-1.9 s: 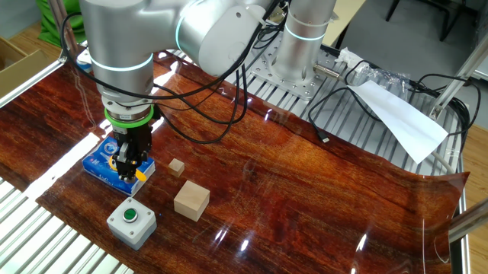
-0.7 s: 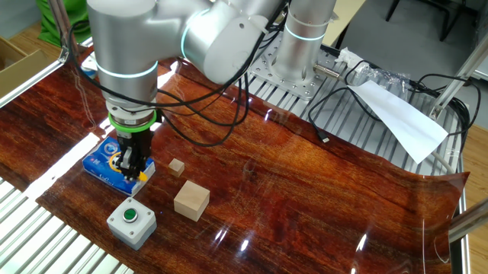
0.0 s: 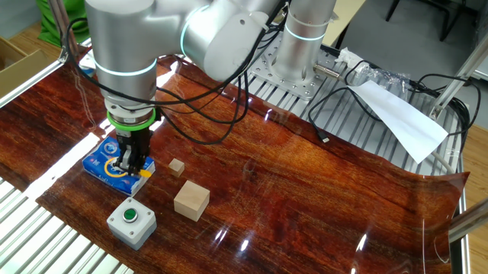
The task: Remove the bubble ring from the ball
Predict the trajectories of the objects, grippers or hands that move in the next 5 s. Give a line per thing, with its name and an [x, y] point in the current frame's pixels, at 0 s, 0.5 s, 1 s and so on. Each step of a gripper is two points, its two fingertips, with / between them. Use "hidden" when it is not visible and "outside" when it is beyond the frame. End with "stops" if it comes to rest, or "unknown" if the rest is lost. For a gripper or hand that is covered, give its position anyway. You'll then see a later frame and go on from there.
orange bubble ring: [125, 169] [125, 167] [125, 163] [124, 158] [124, 154] [129, 150] [145, 146] [154, 143] [165, 139] [173, 138] [178, 140]
gripper: [137, 174]/[139, 170] [136, 172]/[138, 168] [136, 169]/[138, 166] [135, 166]/[137, 162] [136, 158]/[137, 154] [146, 152]/[147, 148] [163, 145]/[162, 141] [176, 138]/[174, 135] [184, 132]/[181, 130] [190, 131]/[187, 129] [194, 136]/[190, 134]

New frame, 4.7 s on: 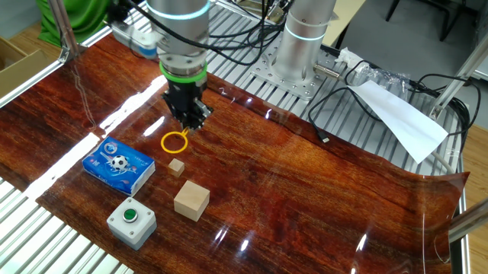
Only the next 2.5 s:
orange bubble ring: [177, 138] [179, 141] [181, 144] [179, 151] [176, 152] [175, 151]
gripper: [192, 132]/[188, 130] [194, 136]/[190, 134] [195, 139]/[191, 136] [195, 141]/[191, 138] [200, 142]/[188, 134] [203, 144]/[186, 132]

